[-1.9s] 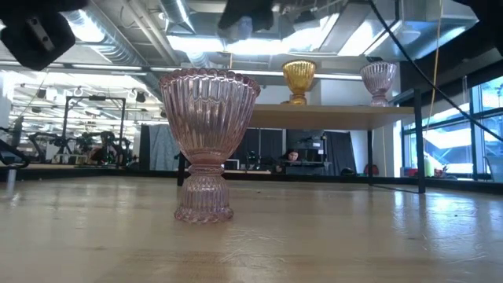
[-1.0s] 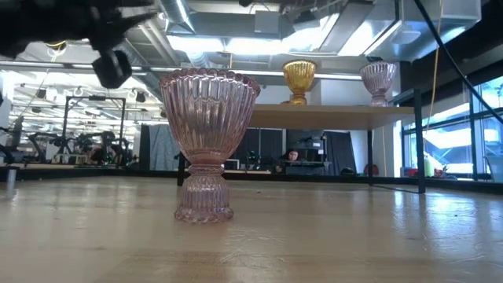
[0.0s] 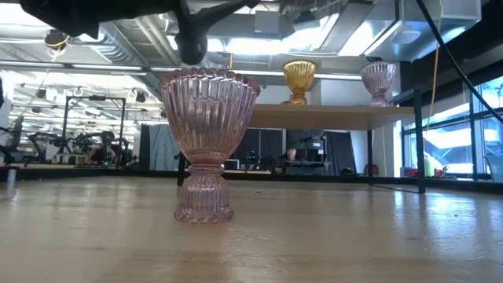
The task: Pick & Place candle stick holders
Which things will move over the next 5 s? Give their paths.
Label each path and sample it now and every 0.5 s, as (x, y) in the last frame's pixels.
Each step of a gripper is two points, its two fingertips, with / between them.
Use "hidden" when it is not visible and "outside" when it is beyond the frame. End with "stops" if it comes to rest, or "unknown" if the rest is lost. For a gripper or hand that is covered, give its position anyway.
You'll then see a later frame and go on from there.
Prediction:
robot's left gripper: outside (251, 1)/outside outside (283, 3)/outside outside outside (266, 8)/outside (244, 39)/(244, 22) (241, 72)/(243, 60) (252, 105)/(254, 95) (244, 110)/(247, 102)
robot's right gripper: outside/(249, 8) outside/(246, 6) outside/(246, 7) outside/(247, 8) outside/(247, 6) outside outside/(324, 5) outside outside/(458, 5) outside/(452, 4) outside/(451, 3)

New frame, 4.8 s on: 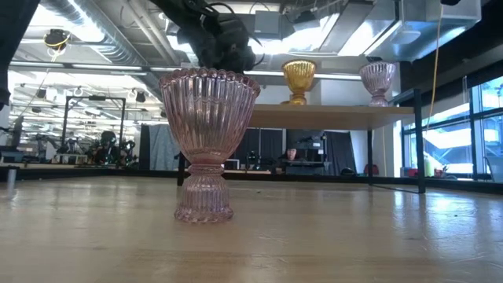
robot's left gripper: (245, 109)/(248, 101) (243, 113)/(247, 102) (238, 109)/(245, 95) (238, 99)/(243, 92) (250, 92)/(252, 90) (248, 96)/(248, 96) (245, 99)/(245, 99) (245, 93)/(245, 93) outside outside outside
robot's right gripper: outside/(451, 3) outside/(451, 2) outside/(451, 2) outside outside/(462, 24) outside/(469, 24) outside/(470, 20) outside/(469, 20) outside outside outside

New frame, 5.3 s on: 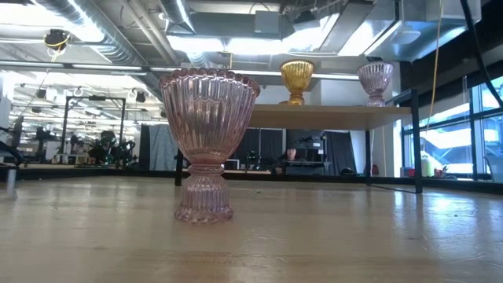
robot's left gripper: outside outside outside outside outside outside outside outside outside outside (174, 51)/(173, 51)
robot's right gripper: outside outside outside (343, 35)/(343, 35) (336, 8)/(336, 8) (307, 36)/(307, 36) outside (278, 8)/(278, 8) outside outside outside

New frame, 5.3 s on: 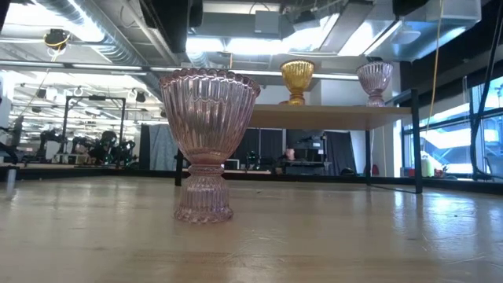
pink ribbed glass candle holder: (208, 140) (208, 140) (208, 140) (204, 140) (200, 140) (191, 122) (243, 25) (240, 24) (237, 52) (227, 75) (221, 84)
robot's left gripper: (178, 53)/(177, 48) (210, 75)/(212, 59) (206, 105)/(208, 91) (202, 139)/(203, 130) (199, 154)/(198, 148) (195, 142)/(195, 140) (233, 1)/outside (232, 28)/(233, 27) (235, 59)/(236, 58) (223, 83)/(224, 82) (218, 88)/(219, 88)

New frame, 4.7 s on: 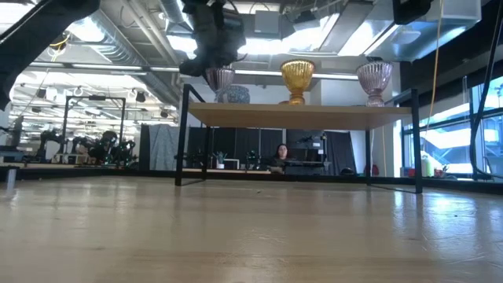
robot's left gripper: (215, 89)/(216, 88) (218, 88)/(219, 88) (218, 88)/(219, 88) (218, 90)/(219, 89) (221, 97)/(222, 96) (220, 99)/(223, 97) (222, 95)/(227, 91) (221, 92)/(228, 86) (214, 63)/(221, 56) (210, 57)/(210, 57) (188, 65)/(188, 65)

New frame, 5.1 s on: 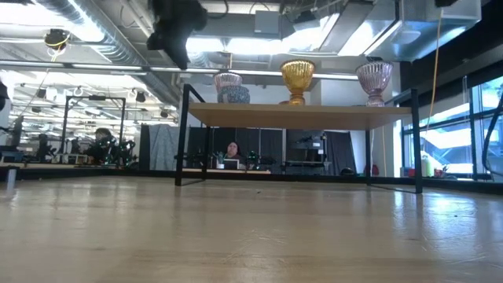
robot's left gripper: (184, 69)/(184, 69) (187, 81)/(187, 81) (202, 84)/(202, 84) (207, 99)/(207, 99) (215, 97)/(215, 97) (218, 95)/(218, 95) (223, 91)/(223, 91) (224, 90)/(224, 90) (213, 83)/(213, 83) (214, 28)/(214, 28) outside

